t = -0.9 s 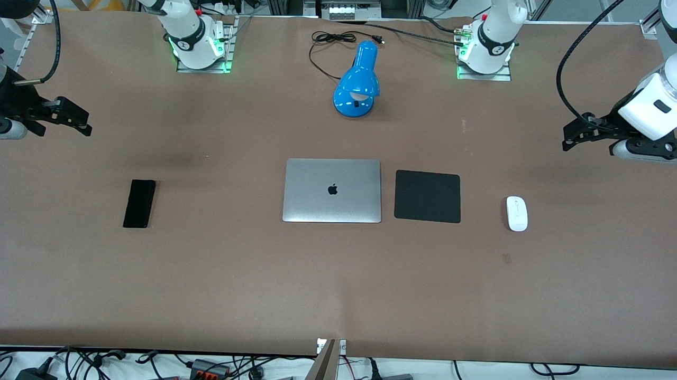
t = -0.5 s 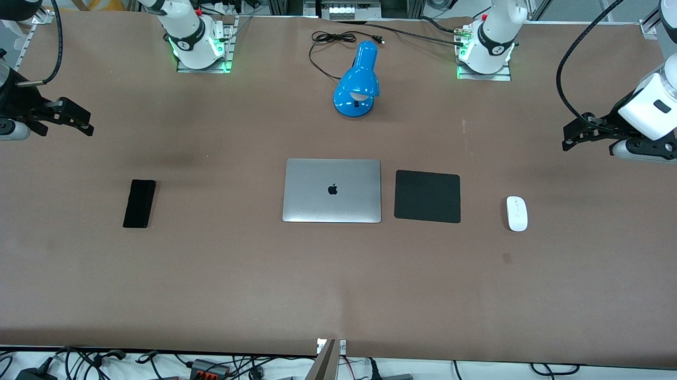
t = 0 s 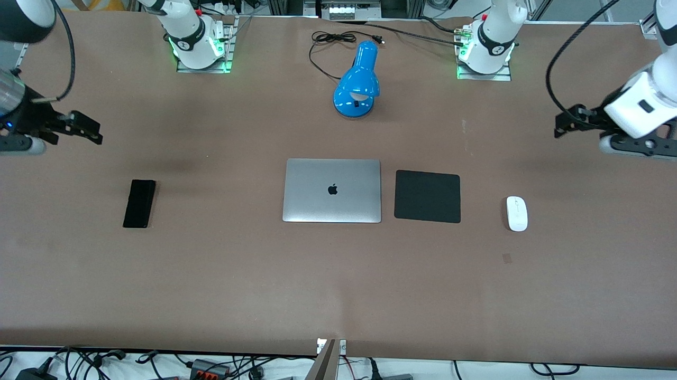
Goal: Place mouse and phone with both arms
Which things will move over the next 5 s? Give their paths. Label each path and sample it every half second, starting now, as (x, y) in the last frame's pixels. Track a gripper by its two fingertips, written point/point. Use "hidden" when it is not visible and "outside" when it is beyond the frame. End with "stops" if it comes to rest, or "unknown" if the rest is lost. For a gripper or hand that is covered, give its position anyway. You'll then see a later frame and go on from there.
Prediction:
black phone: (140, 204) (140, 204) (140, 204) (140, 204) (140, 204) (140, 204) (145, 203) (166, 202) (187, 200) (208, 198) (229, 195)
white computer mouse: (516, 213) (516, 213) (516, 213) (516, 213) (516, 213) (517, 214) (512, 215) (488, 211) (464, 207) (447, 204) (441, 203)
robot's left gripper: (556, 133)/(597, 137) (540, 148)/(577, 150) (531, 206)/(563, 206) (514, 211)/(542, 210) (504, 214)/(531, 213) (503, 214)/(527, 214) (509, 216)/(526, 217) (528, 210)/(548, 211) (469, 198)/(491, 199) (436, 202)/(455, 202) (429, 201)/(447, 201)
robot's right gripper: (59, 142)/(99, 142) (78, 173)/(113, 175) (107, 192)/(136, 195) (121, 196)/(148, 199) (123, 199)/(149, 202) (125, 203)/(151, 206) (128, 205)/(150, 207) (126, 203)/(148, 205) (149, 201)/(173, 200) (207, 201)/(230, 200) (236, 197)/(259, 197)

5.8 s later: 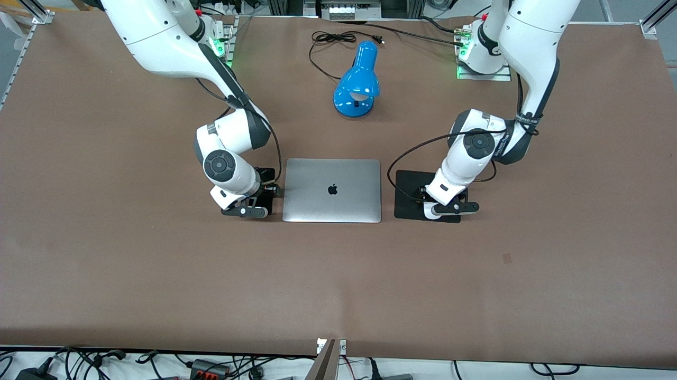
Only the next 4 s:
robot's left gripper: (419, 203)/(445, 202) (438, 196)/(468, 193) (505, 178)/(543, 181) (559, 147)/(600, 147) (573, 137)/(616, 140) (580, 140)/(624, 145) stops
robot's right gripper: (250, 193)/(271, 194) (251, 192)/(273, 193) (238, 200)/(267, 202) (196, 211)/(230, 214) (125, 197)/(162, 200) (38, 182)/(80, 184) (26, 169)/(70, 169) (42, 145)/(84, 145) (46, 141)/(88, 140)

